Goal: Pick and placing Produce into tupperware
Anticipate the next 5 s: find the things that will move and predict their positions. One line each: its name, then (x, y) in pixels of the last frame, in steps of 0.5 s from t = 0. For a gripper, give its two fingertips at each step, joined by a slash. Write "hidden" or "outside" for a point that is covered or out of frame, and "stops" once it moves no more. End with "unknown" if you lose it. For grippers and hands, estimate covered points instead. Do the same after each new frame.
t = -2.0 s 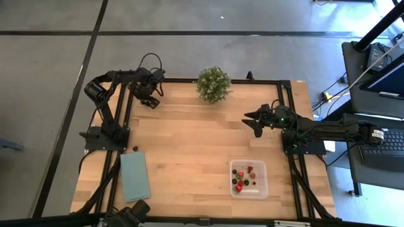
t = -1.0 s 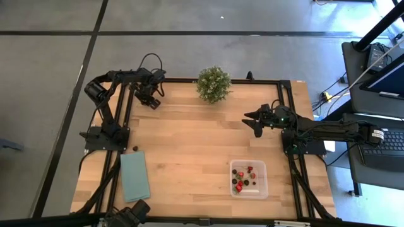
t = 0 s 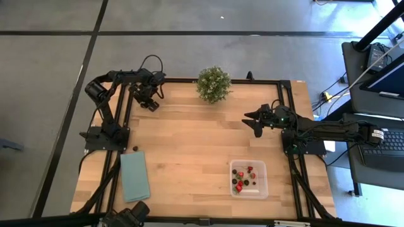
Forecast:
robot's left gripper: (140, 104)/(143, 107) (140, 104)/(144, 107) (141, 105)/(143, 107) (145, 111)/(148, 113) (167, 122)/(168, 122) (202, 130)/(200, 132) (228, 148)/(227, 152) (247, 170)/(246, 173) (244, 174)/(243, 178) stops

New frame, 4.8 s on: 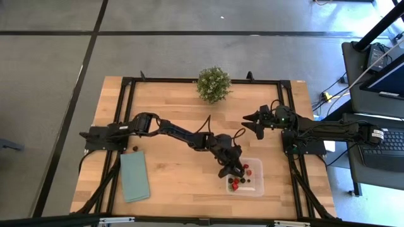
clear tupperware with berries: (244, 177) (247, 175) (252, 161) (252, 154) (249, 157) (247, 155) (242, 151) (237, 147) (236, 144) stops
robot's left gripper: (245, 171)/(243, 177) (245, 171)/(242, 178) (247, 169)/(243, 178) (248, 159)/(245, 168) (240, 165)/(238, 173) (239, 161)/(237, 170) (236, 160)/(234, 169) (228, 153)/(228, 162) (225, 152)/(225, 161) stops
robot's right gripper: (241, 124)/(243, 118) (241, 124)/(243, 118) (241, 124)/(243, 118) (241, 124)/(243, 118) (241, 124)/(243, 118) (241, 124)/(243, 118) (241, 124)/(243, 118) (241, 124)/(243, 118) (242, 125)/(243, 119) (243, 138)/(243, 131) (244, 140)/(244, 133)

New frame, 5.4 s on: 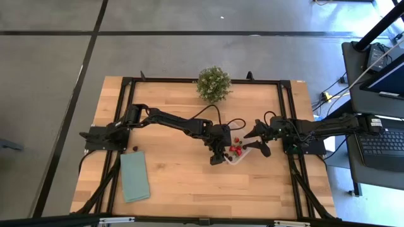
clear tupperware with berries: (234, 144) (234, 143) (226, 139) (217, 132) stops
robot's left gripper: (225, 150)/(225, 159) (226, 150)/(226, 159) (230, 143)/(230, 153) (228, 142)/(229, 151) (217, 138)/(218, 148) (190, 111)/(193, 122) (160, 120)/(163, 130) (144, 131)/(149, 138) (138, 135)/(143, 143) (137, 138)/(140, 146) (134, 137)/(136, 144)
robot's right gripper: (245, 146)/(244, 139) (246, 146)/(245, 138) (248, 147)/(247, 139) (250, 148)/(249, 140) (248, 147)/(248, 140) (242, 141)/(242, 134) (240, 134)/(240, 126) (240, 129)/(241, 121) (240, 125)/(242, 118) stops

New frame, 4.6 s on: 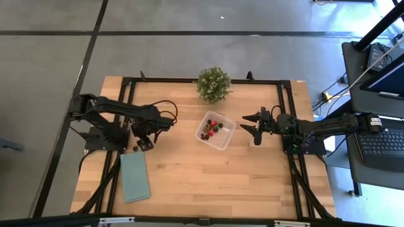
robot's left gripper: (135, 137)/(139, 144) (133, 138)/(136, 145) (135, 144)/(137, 151) (131, 145)/(132, 152) (133, 145)/(135, 153) (134, 146)/(135, 151) (135, 144)/(136, 147) (150, 140)/(150, 144) (193, 126)/(193, 130) (222, 124)/(222, 127) (219, 130)/(219, 133)

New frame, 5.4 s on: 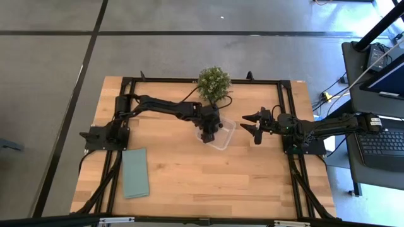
clear tupperware with berries: (216, 131) (216, 131) (216, 131) (212, 132) (206, 135) stops
robot's left gripper: (213, 128)/(214, 131) (213, 126)/(214, 132) (210, 123)/(210, 129) (201, 133)/(200, 140) (201, 142)/(201, 148) (201, 121)/(202, 129) (186, 95)/(187, 103) (153, 95)/(156, 102) (149, 100)/(152, 106) (153, 103)/(157, 109) (153, 102)/(157, 108)
robot's right gripper: (240, 125)/(242, 118) (240, 125)/(242, 118) (240, 125)/(242, 118) (240, 125)/(242, 118) (240, 125)/(242, 118) (240, 126)/(241, 119) (240, 113)/(242, 104) (249, 98)/(254, 90) (258, 101)/(262, 93) (260, 104)/(264, 96) (260, 104)/(264, 97)

